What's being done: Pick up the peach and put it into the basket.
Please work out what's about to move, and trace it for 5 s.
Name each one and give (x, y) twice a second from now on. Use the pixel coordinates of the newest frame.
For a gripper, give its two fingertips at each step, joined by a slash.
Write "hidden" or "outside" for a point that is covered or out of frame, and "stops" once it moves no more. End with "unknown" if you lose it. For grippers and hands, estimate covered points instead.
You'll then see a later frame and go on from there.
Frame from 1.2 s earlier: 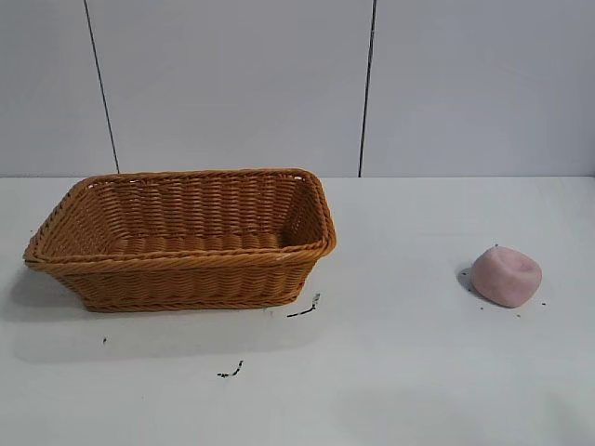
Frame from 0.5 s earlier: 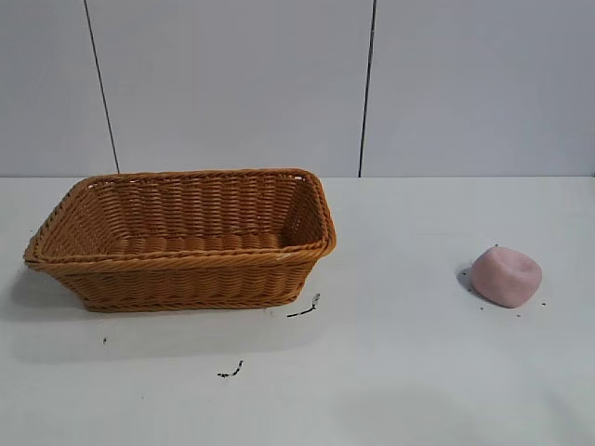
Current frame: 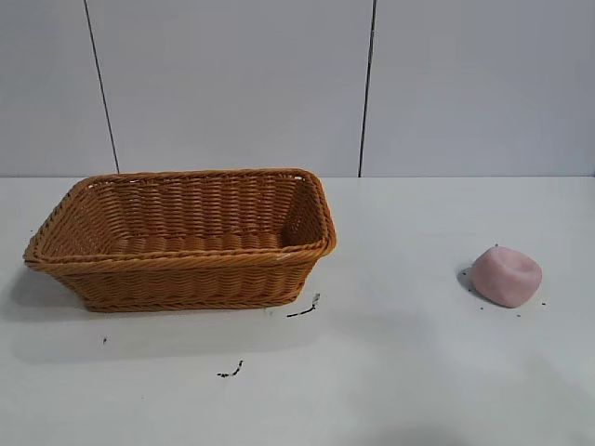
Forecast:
pink peach: (506, 276) (506, 276) (506, 276) (506, 276) (508, 242) (515, 159) (422, 85) (235, 166) (224, 220) (207, 245) (207, 245)
black robot gripper: outside outside (508, 209)/(583, 203) (470, 266)/(557, 259) (474, 254)/(541, 245) (503, 169)/(529, 155) (410, 97)/(434, 84) (227, 177)/(246, 161) (199, 237)/(245, 217) (203, 179)/(280, 156) (315, 107)/(391, 97)

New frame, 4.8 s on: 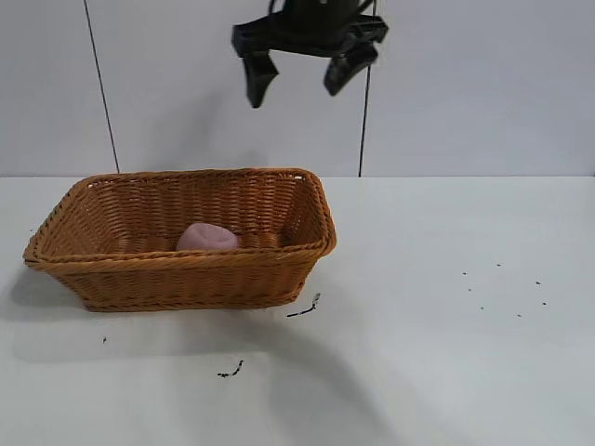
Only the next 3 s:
black robot gripper: (256, 108)/(332, 95) (434, 107)/(512, 103) (472, 102)/(552, 99) (517, 68)/(593, 63) outside outside outside

